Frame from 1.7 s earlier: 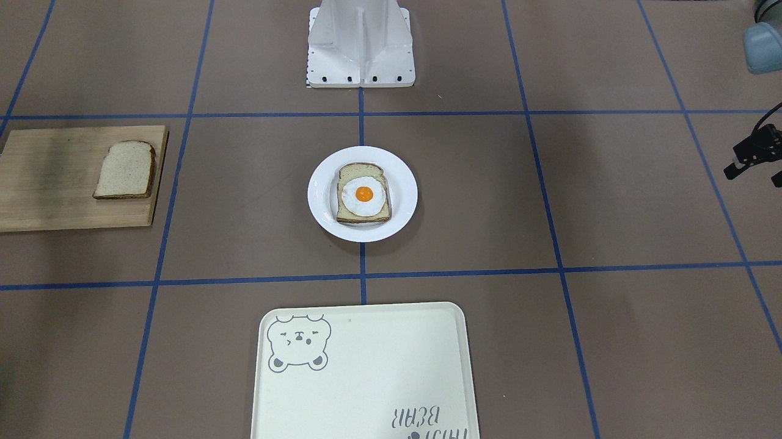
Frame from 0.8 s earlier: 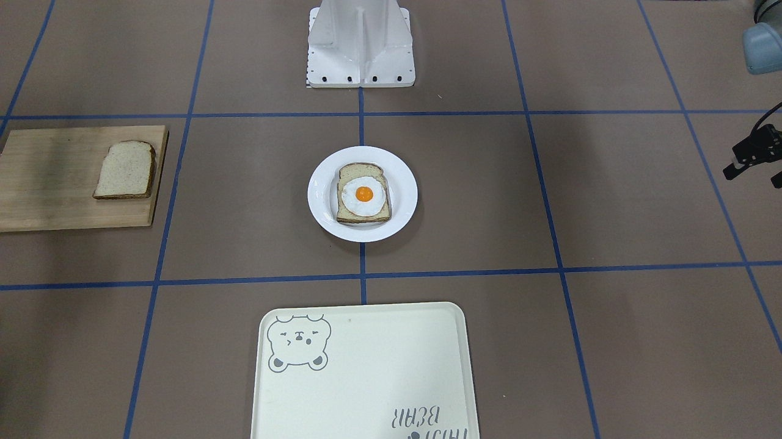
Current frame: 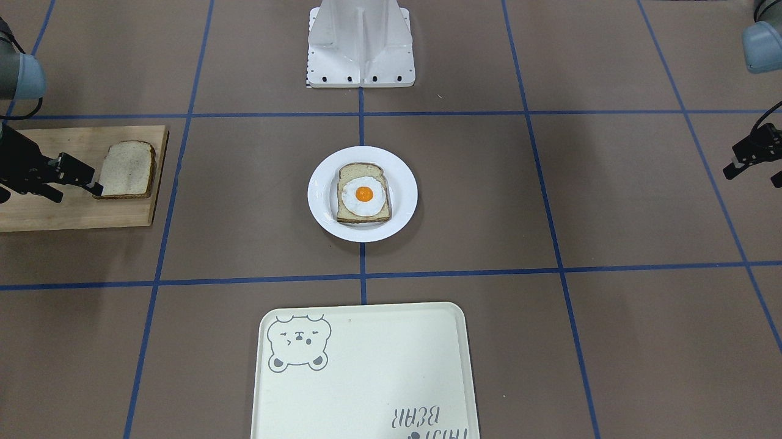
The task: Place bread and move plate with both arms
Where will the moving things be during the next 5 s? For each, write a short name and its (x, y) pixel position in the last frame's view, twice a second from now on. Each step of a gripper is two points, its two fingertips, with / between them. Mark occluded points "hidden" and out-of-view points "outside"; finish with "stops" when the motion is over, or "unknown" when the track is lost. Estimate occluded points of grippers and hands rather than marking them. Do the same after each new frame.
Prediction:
plain bread slice: (126, 169) (126, 169) (126, 169) (126, 169) (126, 169) (126, 168) (126, 166) (126, 165) (208, 164) (298, 164) (358, 167)
robot's right gripper: (98, 193)/(61, 199) (106, 183)/(73, 189) (110, 183)/(80, 188) (113, 183)/(84, 188) (113, 183)/(90, 187) (105, 185)/(101, 186) (105, 180)/(103, 180) (99, 168)/(98, 169) (154, 167)/(154, 167) (289, 161)/(289, 161) (340, 175)/(339, 175)

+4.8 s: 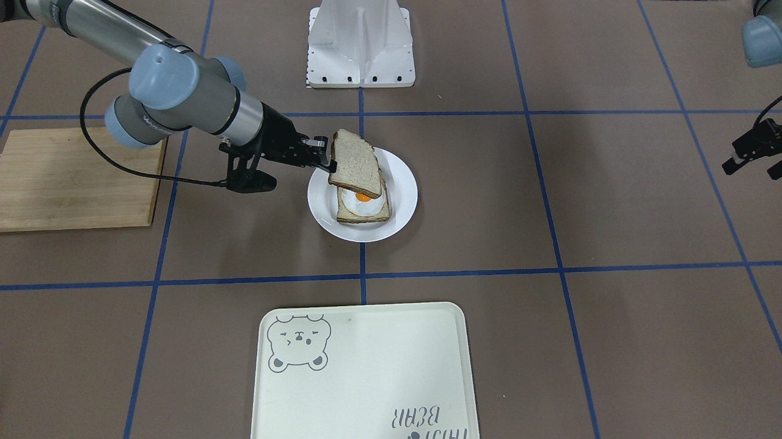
plain bread slice: (356, 163) (361, 174) (367, 184) (369, 183) (369, 183) (369, 183) (369, 183) (369, 183) (364, 187) (356, 194) (347, 205)
white round plate: (363, 194) (363, 194) (363, 194) (363, 194) (363, 194) (363, 194) (363, 194) (363, 194) (358, 198) (350, 205) (341, 216)
bread slice with fried egg: (363, 194) (363, 194) (363, 194) (363, 194) (363, 194) (363, 194) (363, 194) (363, 194) (358, 198) (350, 206) (343, 217)
robot's left gripper: (769, 177)/(727, 171) (767, 177)/(725, 171) (700, 178)/(662, 167) (562, 184)/(531, 177) (459, 174)/(434, 171) (430, 173)/(413, 171) (419, 180)/(405, 178) (411, 180)/(398, 179) (400, 178)/(393, 177) (388, 173)/(387, 172) (372, 184)/(372, 184)
robot's right gripper: (331, 167)/(331, 167) (347, 183)/(346, 183) (349, 189)/(344, 189) (318, 200)/(287, 203) (223, 221)/(189, 225) (132, 234)/(93, 245) (80, 241)/(31, 256) (58, 231)/(3, 247) stops

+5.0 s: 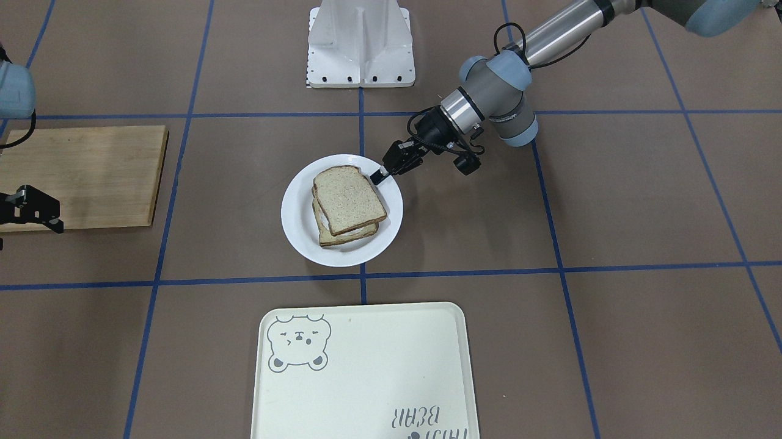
plain bread slice: (348, 200) (337, 262) (326, 324) (321, 347) (320, 356) (319, 361) stops
white round plate: (342, 211) (333, 273) (324, 336) (321, 359) (320, 367) (319, 372) stops
bread slice with fried egg: (343, 212) (335, 275) (326, 338) (323, 361) (322, 370) (321, 374) stops
robot's left gripper: (374, 182)/(373, 181) (346, 237)/(346, 237) (331, 290)/(330, 290) (332, 313)/(332, 314) (328, 319)/(328, 320) (322, 319)/(321, 321) (318, 307)/(312, 321) (307, 302)/(297, 316) (350, 278)/(334, 285) (452, 285)/(438, 294) (651, 302)/(633, 310)
robot's right gripper: (60, 228)/(5, 245) (59, 228)/(4, 244) (62, 228)/(7, 243) (64, 228)/(10, 244) (71, 228)/(17, 244) (74, 227)/(20, 244) (75, 226)/(21, 243) (75, 226)/(22, 243) (73, 225)/(19, 243) (63, 227)/(8, 244) (55, 228)/outside

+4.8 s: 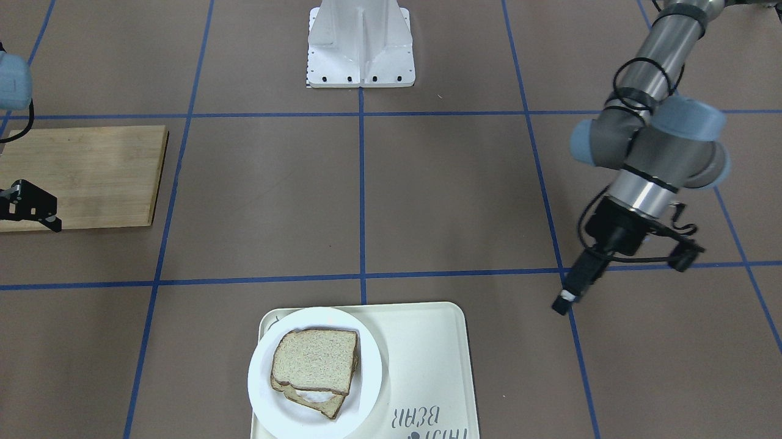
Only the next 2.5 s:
robot's left gripper: (573, 300)/(558, 310) (768, 299)/(733, 305) outside outside outside/(780, 172) outside/(781, 175)
robot's right gripper: (58, 227)/(0, 244) (51, 232)/outside (42, 235)/outside (4, 236)/outside outside outside

